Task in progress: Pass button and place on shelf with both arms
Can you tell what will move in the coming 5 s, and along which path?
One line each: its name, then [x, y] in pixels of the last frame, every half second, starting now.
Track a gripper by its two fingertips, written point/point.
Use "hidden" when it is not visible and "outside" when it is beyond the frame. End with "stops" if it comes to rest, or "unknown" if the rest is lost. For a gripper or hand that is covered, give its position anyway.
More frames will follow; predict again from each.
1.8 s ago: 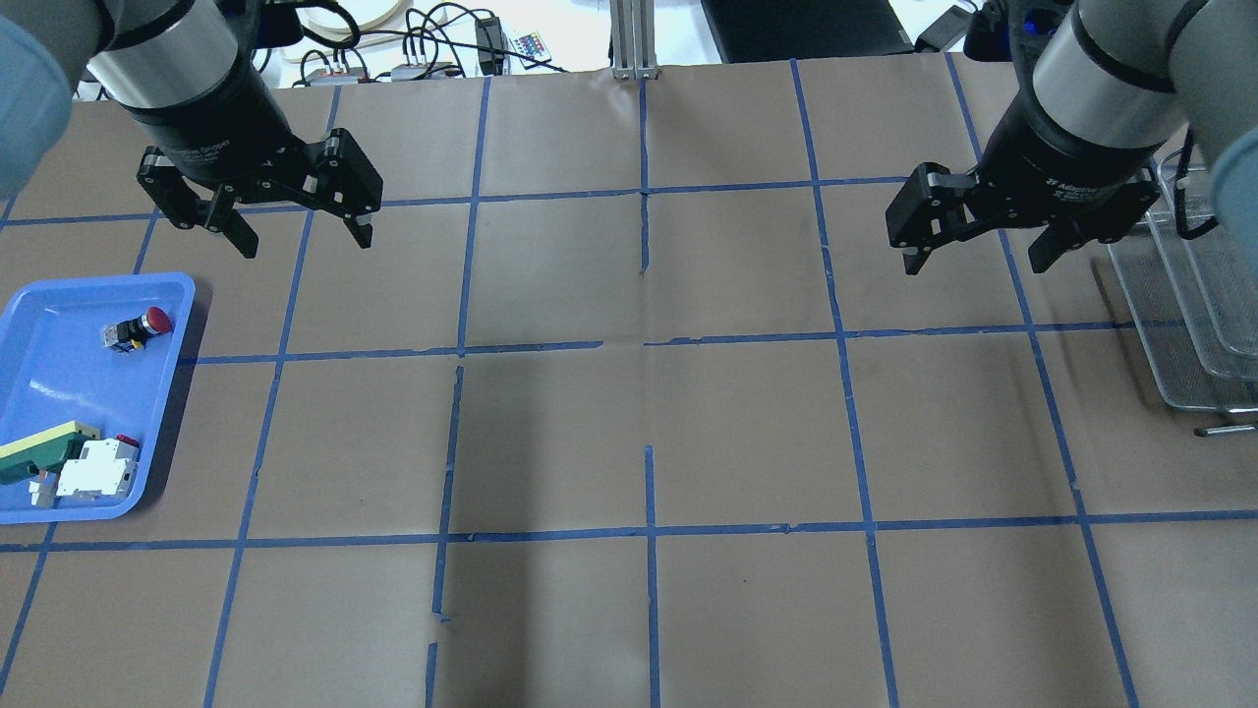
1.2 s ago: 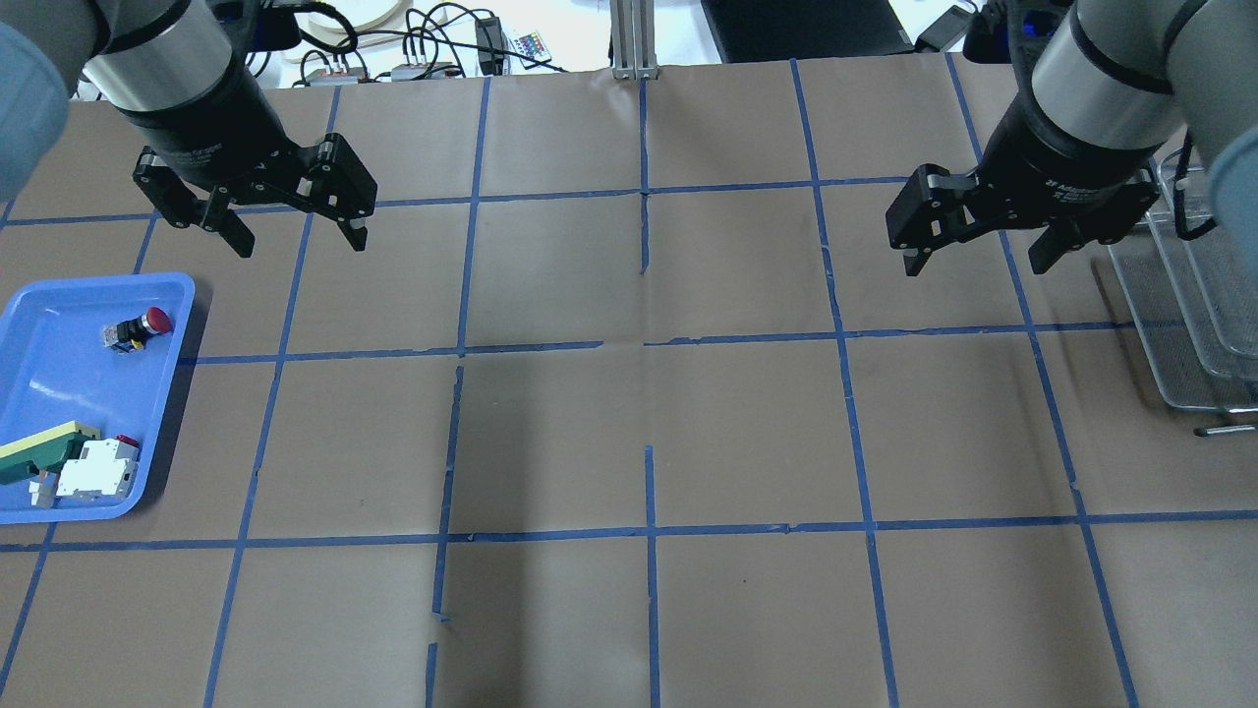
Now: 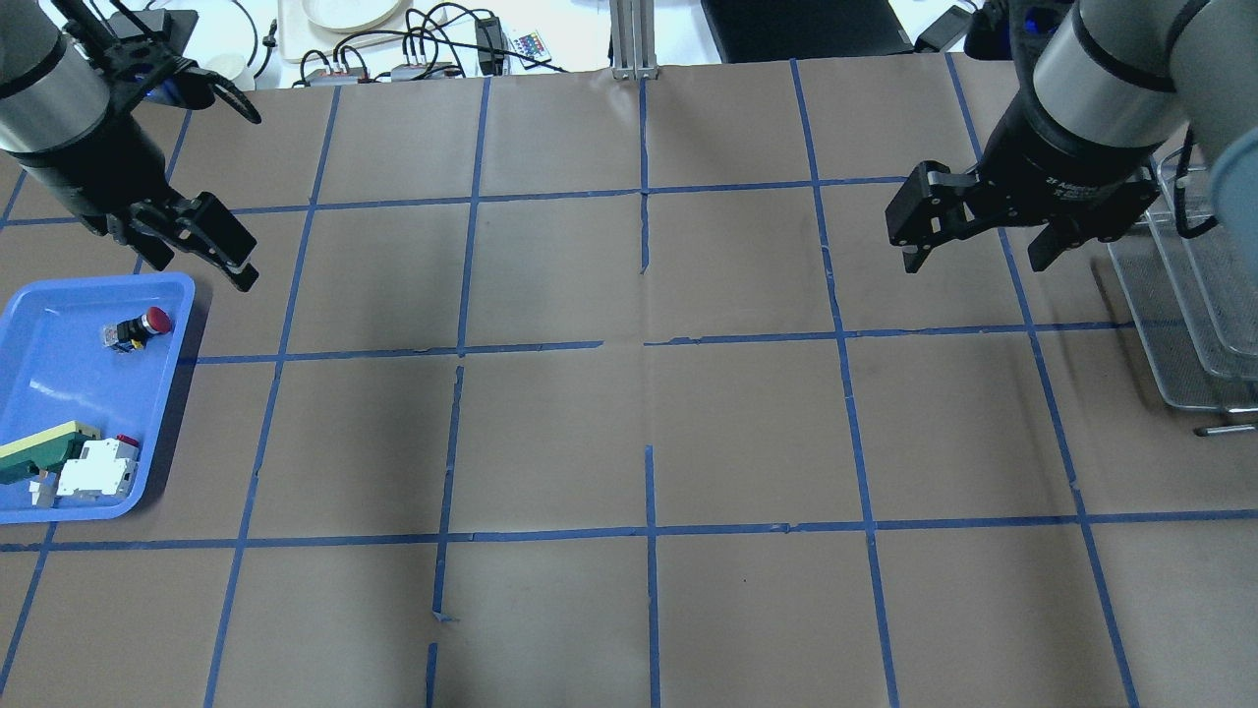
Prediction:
red push button: [138, 328] [138, 328] [138, 328] [138, 328] [138, 328] [138, 328] [136, 327] [128, 318] [176, 280] [331, 242] [430, 244]
robot's left gripper: [166, 265]/[243, 285] [97, 269]/[153, 296] [57, 281]/[87, 325] [78, 286]/[93, 339] [96, 307]/[108, 360] [108, 316]/[119, 365] [116, 323]/[124, 358] [106, 320]/[112, 342] [139, 279]/[143, 304] [328, 234]/[326, 266] [482, 257]/[476, 295]
robot's right gripper: [916, 265]/[1031, 265] [917, 263]/[1031, 263] [917, 263]/[1032, 263] [916, 264]/[1031, 264] [917, 269]/[1032, 268] [918, 271]/[1033, 270] [921, 265]/[1036, 264] [921, 263]/[1036, 263] [882, 272]/[992, 294] [775, 241]/[860, 311] [751, 191]/[799, 286]

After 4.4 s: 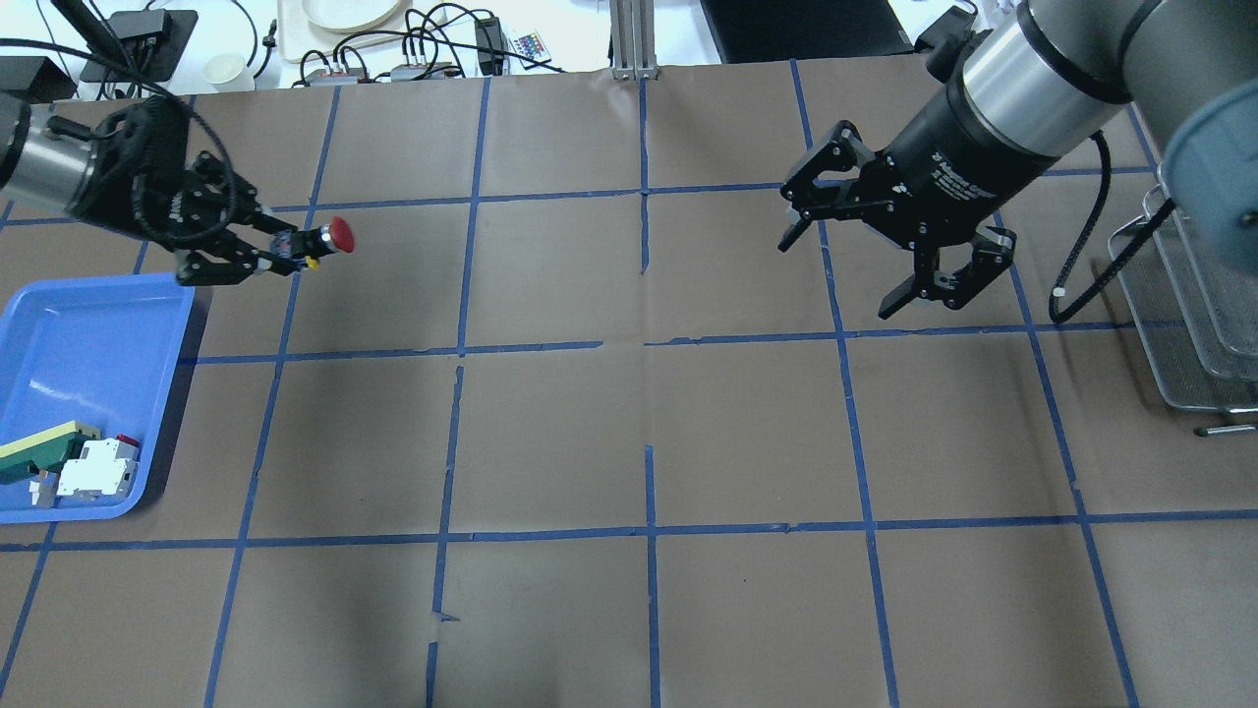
red push button: [312, 242] [412, 244] [511, 246] [586, 248] stops
robot's left gripper: [292, 239]/[291, 269] [457, 254]/[452, 291] [548, 251]/[547, 292] [564, 253]/[572, 289] stops
robot's right gripper: [793, 249]/[883, 311] [749, 195]/[802, 288] [741, 188]/[769, 286] [721, 187]/[735, 286] [692, 181]/[703, 280] [697, 195]/[710, 285] [663, 199]/[674, 288] [642, 204]/[656, 295] [633, 202]/[648, 294] [617, 207]/[633, 298] [616, 213]/[630, 300]

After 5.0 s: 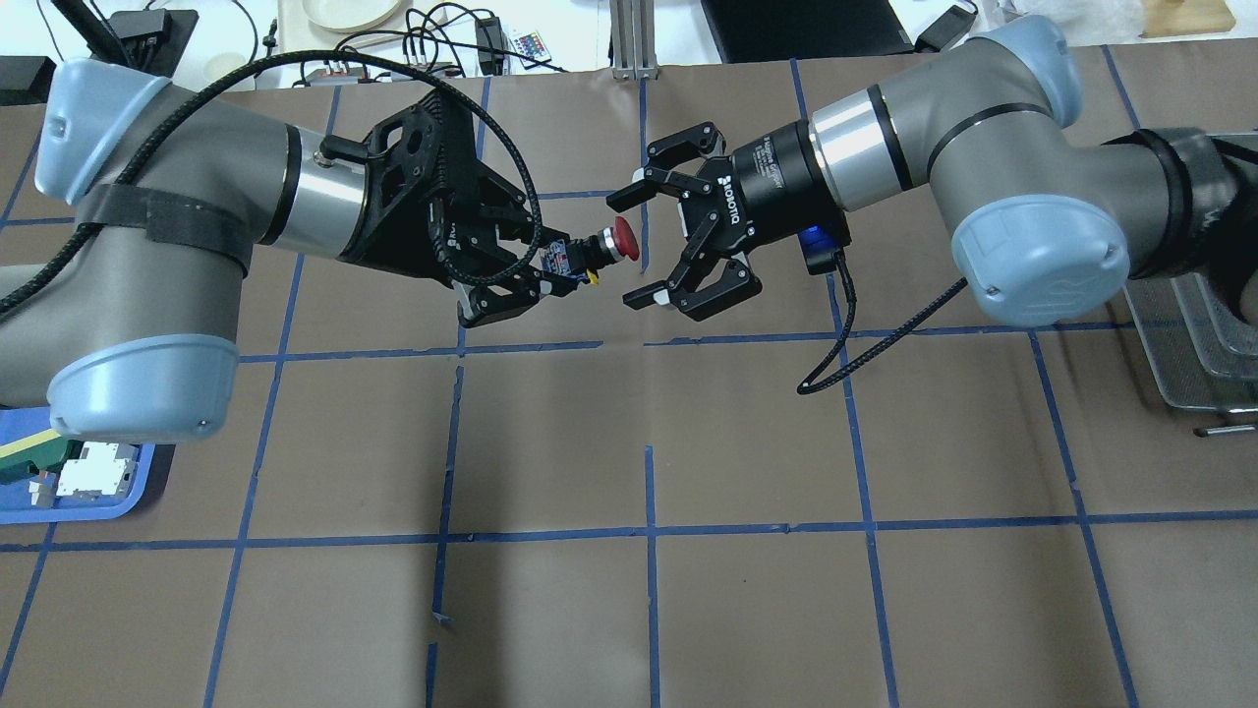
red push button: [592, 250] [592, 250] [594, 249] [619, 238] [644, 227] [675, 217] [819, 226] hidden hidden hidden hidden
robot's left gripper: [570, 248]/[575, 287] [571, 248]/[577, 287] [571, 247]/[577, 286] [566, 240]/[575, 297] [520, 229]/[537, 313] [382, 230]/[411, 292] [323, 202]/[363, 246] [337, 182]/[398, 214] [272, 220]/[363, 226] [223, 240]/[327, 236] [215, 248]/[322, 242]
robot's right gripper: [617, 212]/[631, 300] [609, 225]/[619, 289] [602, 229]/[607, 270] [603, 226]/[608, 264] [616, 219]/[621, 256] [680, 196]/[691, 234] [902, 214]/[931, 241] [1199, 204]/[1245, 212] outside outside outside

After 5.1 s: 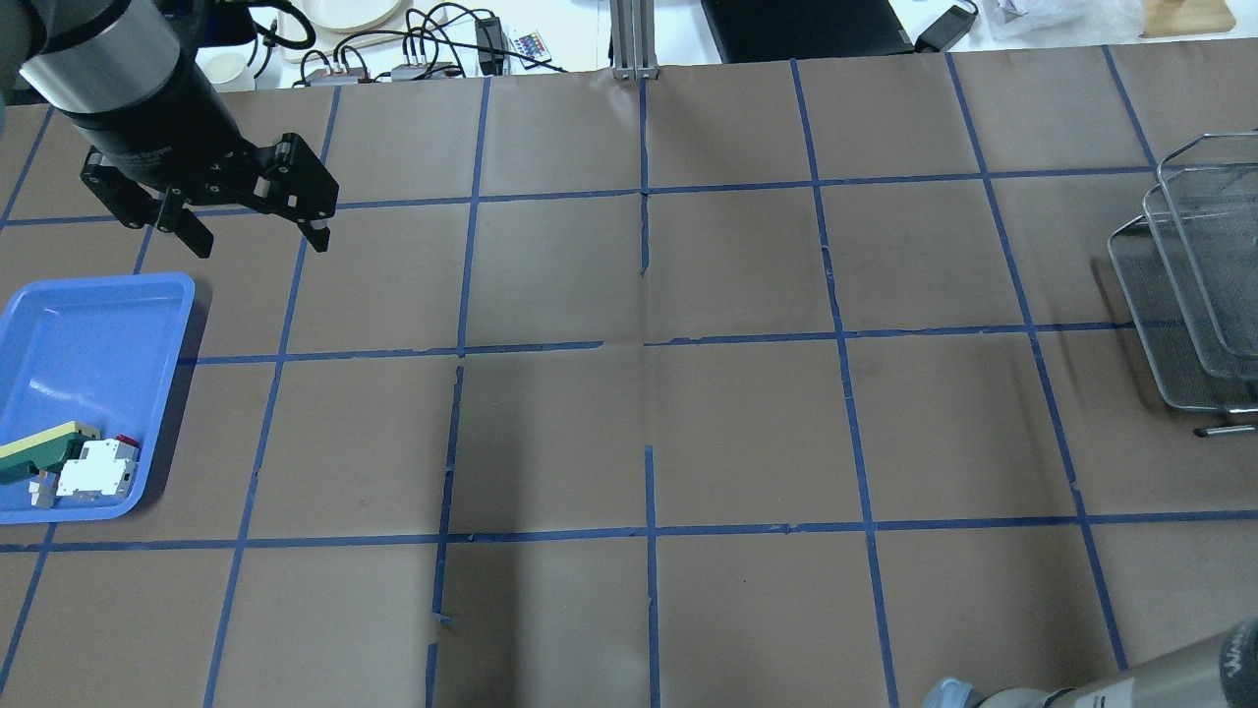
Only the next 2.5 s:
robot's left gripper: [217, 252]/[324, 247] [224, 266]/[330, 260] [224, 266]/[331, 260] [218, 263]/[325, 257] [220, 251]/[326, 247] [234, 230]/[337, 224]
robot's right gripper: outside outside outside [1042, 235]/[1155, 244] [918, 318]/[1035, 322] [915, 334]/[1035, 338]

